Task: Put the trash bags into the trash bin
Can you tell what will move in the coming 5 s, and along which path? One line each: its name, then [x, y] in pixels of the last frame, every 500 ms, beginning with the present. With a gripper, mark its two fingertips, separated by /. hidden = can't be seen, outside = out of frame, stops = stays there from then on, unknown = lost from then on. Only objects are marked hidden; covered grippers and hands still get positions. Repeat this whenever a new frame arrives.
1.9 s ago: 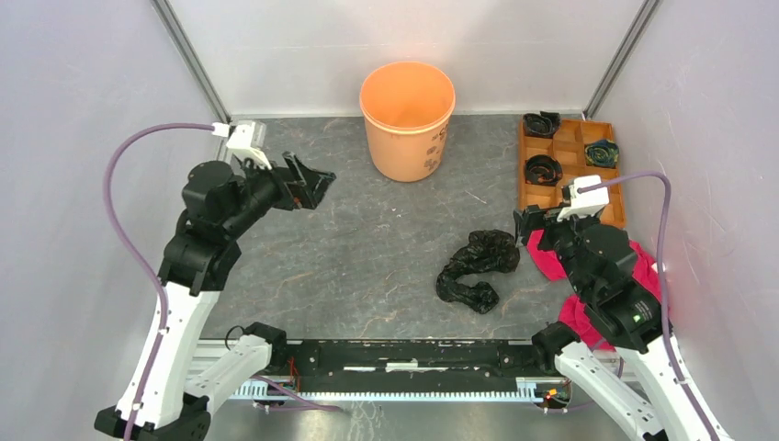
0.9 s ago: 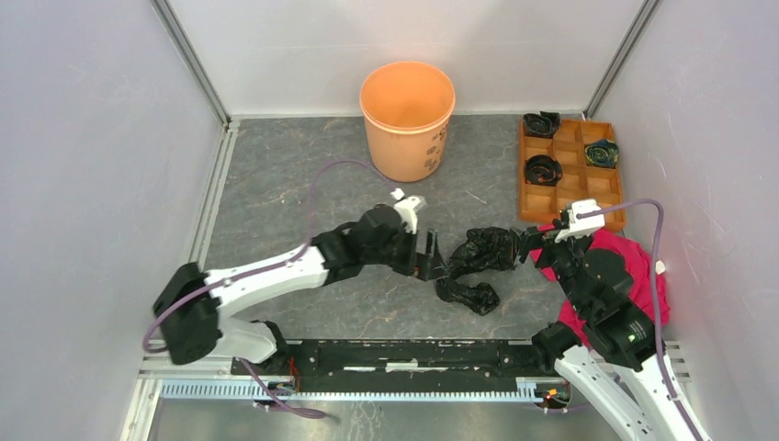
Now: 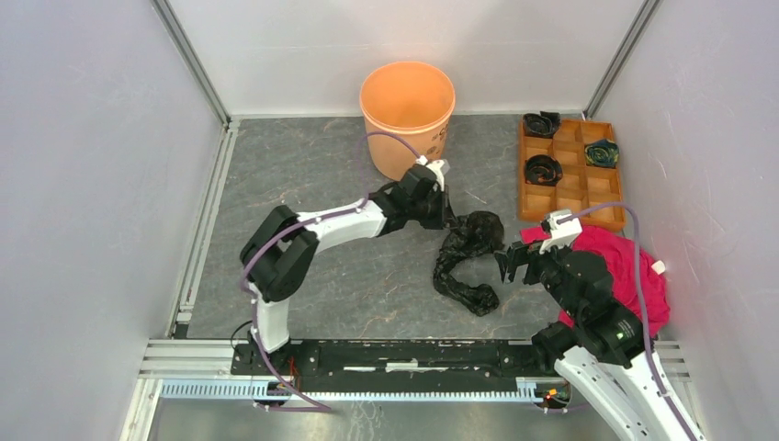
black trash bag: [467, 259] [415, 200] [393, 266] [400, 284] [412, 276] [429, 258] [505, 206] [492, 232] [460, 240] [442, 240] [443, 240]
robot's left gripper: [459, 225]/[459, 225] [400, 186]/[400, 186] [400, 264]/[400, 264] [395, 268]/[395, 268] [395, 266]/[395, 266] [377, 226]/[406, 240] [425, 231]/[444, 240] [414, 255]/[436, 262] [400, 253]/[421, 257] [409, 272]/[425, 277] [405, 270]/[428, 274]
robot's right gripper: [495, 251]/[530, 242] [478, 253]/[510, 242] [458, 256]/[483, 235] [434, 276]/[442, 238] [426, 273]/[426, 273] [454, 236]/[454, 236] [532, 158]/[532, 158] [452, 222]/[452, 222] [444, 184]/[444, 184] [442, 190]/[442, 190] [449, 184]/[449, 184]

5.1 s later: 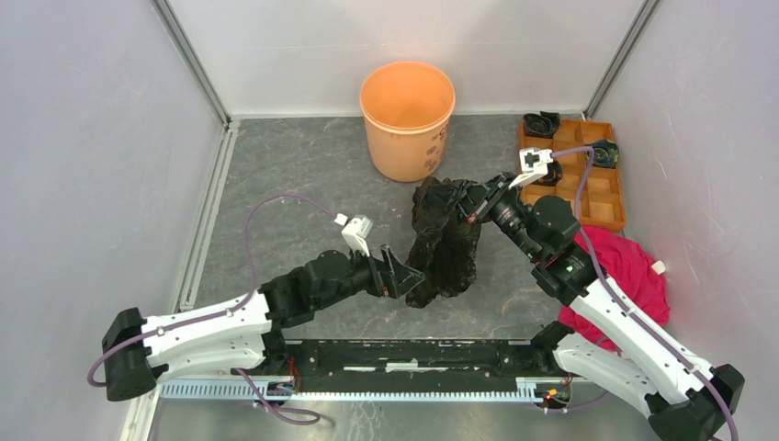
black trash bag: [444, 240] [453, 243] [461, 238] [467, 208] [428, 232] [460, 161] [440, 220] [458, 206] [465, 233] [453, 277] [440, 268]
robot's left gripper: [400, 268]/[423, 273] [412, 268]/[436, 283] [432, 257]/[432, 257] [400, 172]/[400, 172] [407, 228]/[407, 228] [409, 196]/[409, 196] [422, 207]/[422, 207] [398, 267]/[398, 267] [425, 234]/[425, 234] [446, 235]/[446, 235] [455, 207]/[455, 207]
robot's right gripper: [450, 184]/[450, 184] [454, 184]/[454, 184] [468, 183]/[468, 183] [512, 163]/[512, 163] [459, 217]/[459, 217] [505, 204]/[505, 204] [475, 204]/[475, 204] [475, 248]/[475, 248] [505, 203]/[505, 203] [450, 234]/[450, 234] [448, 236]/[462, 216]

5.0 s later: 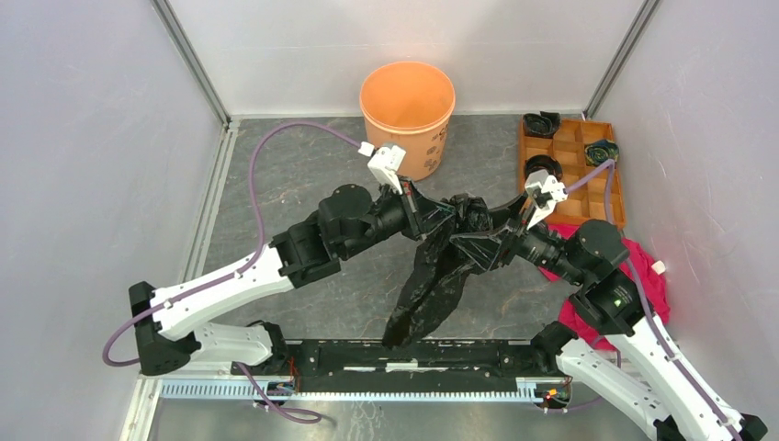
black trash bag: [439, 268] [444, 257] [461, 250] [497, 246] [512, 249] [506, 243] [506, 240] [519, 222] [526, 182] [458, 171] [407, 194]
orange trash bin: [408, 121] [408, 121] [408, 121] [408, 121] [409, 120] [415, 119] [416, 140] [407, 180] [399, 208] [400, 211] hidden
robot's left gripper: [454, 207]/[454, 207] [483, 200]/[483, 200] [455, 193]/[487, 202] [342, 137]/[373, 124] [362, 131]/[377, 110] [380, 125]/[383, 116] [384, 130]/[386, 126] [362, 177]/[364, 173] [351, 219]/[353, 216] [350, 223]/[352, 220] [339, 224]/[349, 217]
robot's right gripper: [449, 235]/[462, 217] [454, 224]/[476, 208] [490, 213]/[490, 213] [529, 213]/[529, 213] [528, 208]/[528, 208] [525, 202]/[525, 202] [528, 201]/[528, 201] [541, 187]/[541, 187] [550, 131]/[550, 131] [424, 116]/[424, 116] [441, 123]/[441, 123]

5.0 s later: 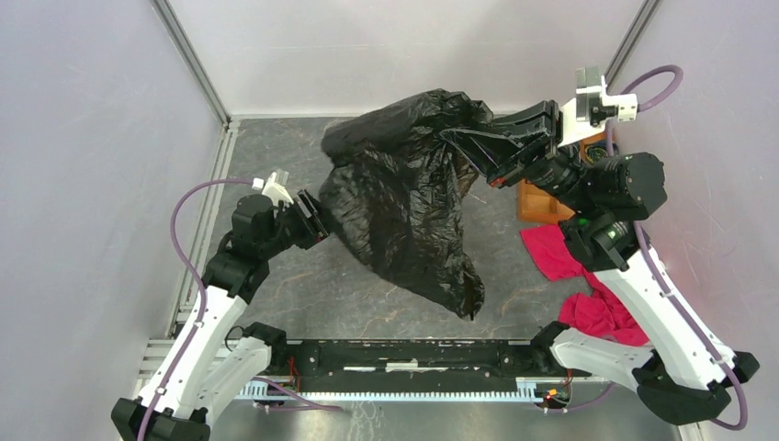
black trash bag: [405, 195] [419, 191] [419, 187] [419, 183] [420, 183] [429, 186] [422, 197] [414, 202] [407, 198] [408, 192] [408, 191]
robot's left gripper: [336, 226]/[349, 217] [266, 194]/[300, 186] [326, 178]/[351, 179] [332, 207]/[351, 217] [367, 207]/[379, 211] [388, 189]/[407, 185] [363, 182]/[386, 187] [359, 187]/[383, 193] [376, 201]/[395, 205] [380, 186]/[404, 189] [391, 191]/[405, 193]
robot's right gripper: [445, 123]/[445, 123] [481, 120]/[481, 120] [479, 122]/[479, 122] [475, 123]/[475, 123] [470, 124]/[470, 124] [447, 136]/[447, 136] [436, 153]/[436, 153] [422, 165]/[422, 165] [400, 167]/[400, 167] [407, 145]/[407, 145] [406, 147]/[406, 147]

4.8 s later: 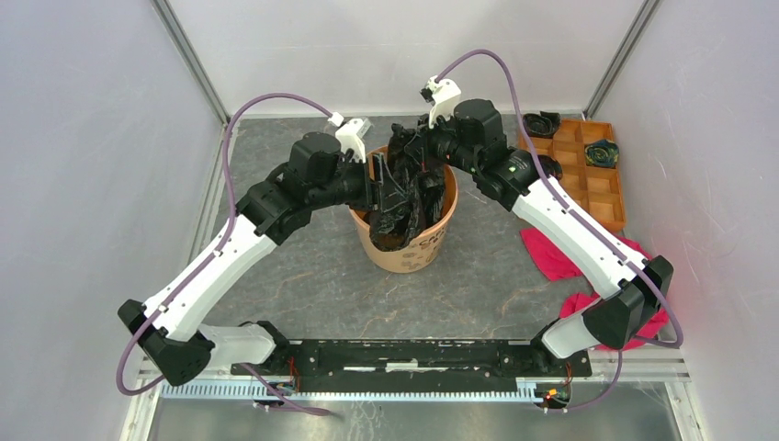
black trash bag: [408, 191] [408, 190] [408, 189] [409, 189] [407, 187] [403, 186] [400, 183] [394, 181] [390, 179] [392, 181] [396, 199]
robot's left gripper: [389, 194]/[407, 196] [399, 187]/[415, 189] [400, 182]/[400, 182] [390, 176]/[390, 176] [388, 175]/[388, 175] [388, 174]/[388, 174] [360, 180]/[360, 180] [329, 185]/[359, 177] [333, 183]/[347, 179] [335, 201]/[335, 201] [340, 230]/[340, 230]
robot's right gripper: [407, 147]/[407, 147] [404, 149]/[404, 149] [403, 156]/[417, 149] [422, 144]/[457, 130] [394, 187]/[421, 179] [387, 193]/[409, 186] [433, 185]/[433, 185] [426, 187]/[426, 187] [428, 186]/[428, 186] [453, 206]/[453, 206] [462, 223]/[462, 223]

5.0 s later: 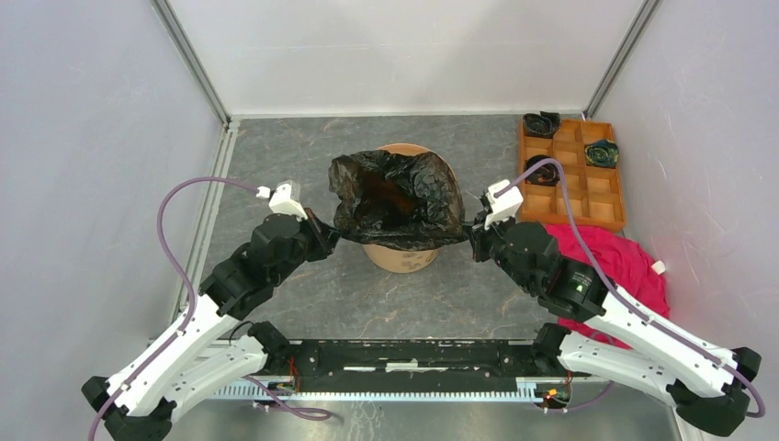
robot's left gripper: [339, 230]/[339, 230] [332, 234]/[332, 234] [327, 238]/[343, 233] [305, 199]/[333, 188] [322, 205]/[334, 195] [331, 197]/[336, 192] [333, 185]/[333, 185] [337, 167]/[337, 167] [335, 181]/[336, 180] [341, 163]/[341, 163] [338, 189]/[339, 188]
robot's right gripper: [463, 224]/[463, 224] [467, 233]/[467, 233] [459, 231]/[472, 223] [459, 177]/[485, 159] [455, 180]/[462, 175] [451, 178]/[452, 177] [453, 168]/[453, 168] [457, 168]/[457, 168] [458, 177]/[458, 177] [460, 178]/[460, 178] [464, 186]/[464, 186]

